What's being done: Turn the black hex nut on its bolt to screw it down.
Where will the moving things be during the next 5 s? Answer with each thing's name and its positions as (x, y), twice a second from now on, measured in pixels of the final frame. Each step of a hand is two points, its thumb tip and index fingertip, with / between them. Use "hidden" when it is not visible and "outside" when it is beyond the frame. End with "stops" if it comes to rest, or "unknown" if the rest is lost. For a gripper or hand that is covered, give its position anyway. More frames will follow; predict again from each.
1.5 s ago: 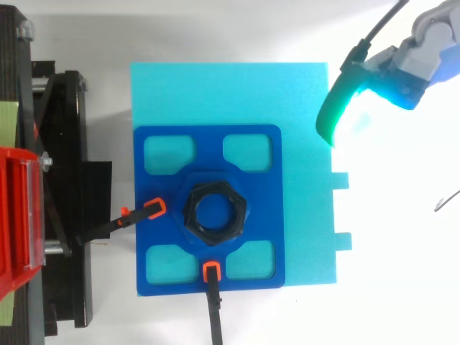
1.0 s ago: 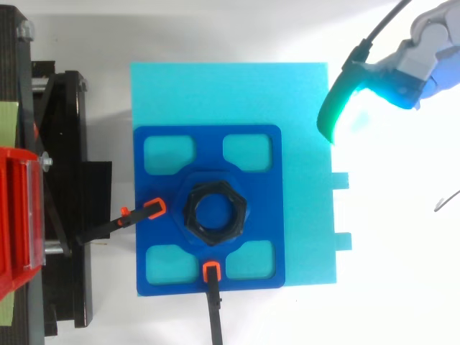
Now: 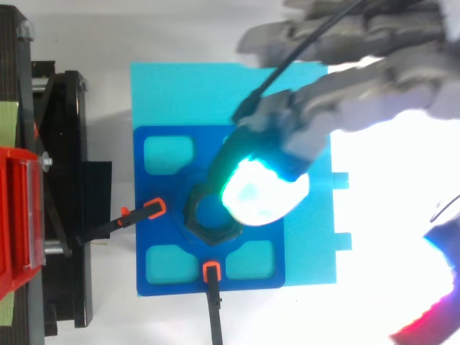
five-fingered robot hand: (404, 300)/(246, 208) (338, 308)/(214, 231) (271, 316)/(182, 253) (224, 321)/(162, 263) (204, 321)/(160, 257) (204, 314)/(166, 250) (207, 299)/(172, 231) (213, 259)/(175, 192) (218, 229)/(172, 162) (220, 290)/(163, 225) (221, 339)/(157, 276)

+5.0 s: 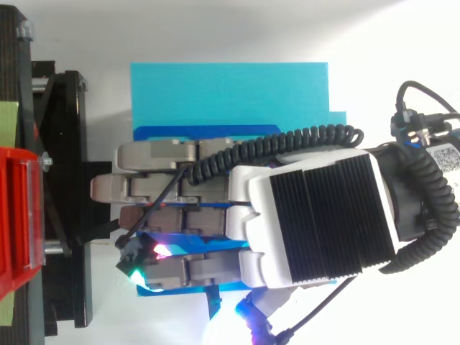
five-fingered robot hand: (221, 339)/(157, 276) (217, 335)/(157, 270) (212, 332)/(158, 264) (209, 326)/(161, 254) (214, 309)/(169, 238) (224, 265)/(180, 202) (230, 237)/(186, 173) (222, 285)/(165, 219) (220, 323)/(161, 257) (222, 322)/(176, 252) (225, 292)/(177, 231)

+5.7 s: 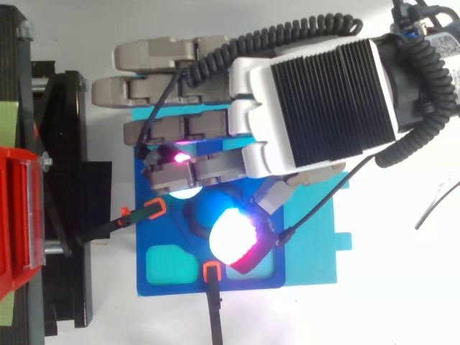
five-fingered robot hand: (228, 242)/(185, 180) (223, 287)/(171, 225) (224, 344)/(171, 287) (224, 344)/(185, 276) (217, 328)/(180, 247) (222, 290)/(181, 211) (234, 242)/(185, 171) (228, 288)/(148, 216) (229, 320)/(162, 256) (230, 340)/(175, 282) (230, 312)/(178, 248)

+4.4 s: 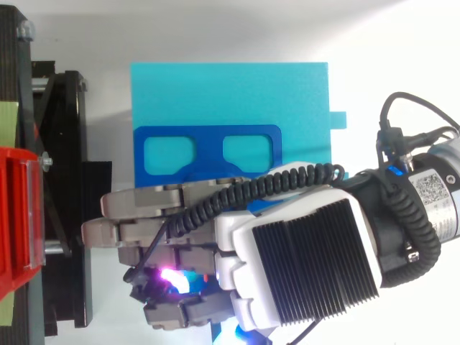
five-fingered robot hand: (230, 344)/(174, 289) (230, 318)/(177, 255) (231, 290)/(180, 221) (231, 274)/(179, 199) (234, 303)/(162, 229) (233, 338)/(165, 282) (233, 338)/(179, 272) (232, 311)/(181, 241) (236, 266)/(184, 199) (240, 248)/(184, 180) (231, 302)/(157, 235)

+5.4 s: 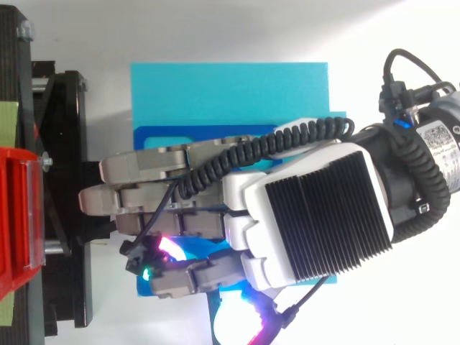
five-fingered robot hand: (234, 328)/(168, 262) (235, 308)/(174, 243) (236, 282)/(175, 221) (241, 248)/(185, 184) (231, 270)/(165, 211) (229, 287)/(168, 227) (231, 298)/(178, 236) (239, 290)/(170, 225) (239, 264)/(169, 213) (240, 253)/(170, 208) (241, 252)/(171, 208)

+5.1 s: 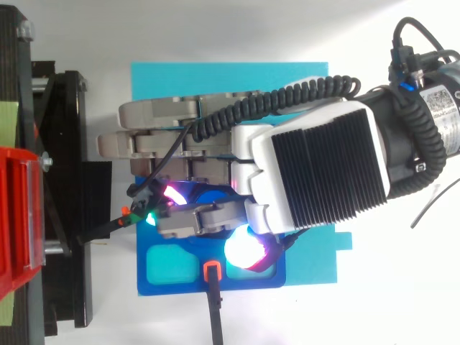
five-fingered robot hand: (241, 252)/(171, 208) (237, 255)/(168, 213) (237, 275)/(165, 222) (240, 303)/(165, 234) (243, 291)/(170, 226) (240, 280)/(174, 224) (235, 264)/(175, 225) (234, 261)/(176, 227) (237, 295)/(164, 243) (280, 306)/(195, 242) (349, 292)/(258, 223)

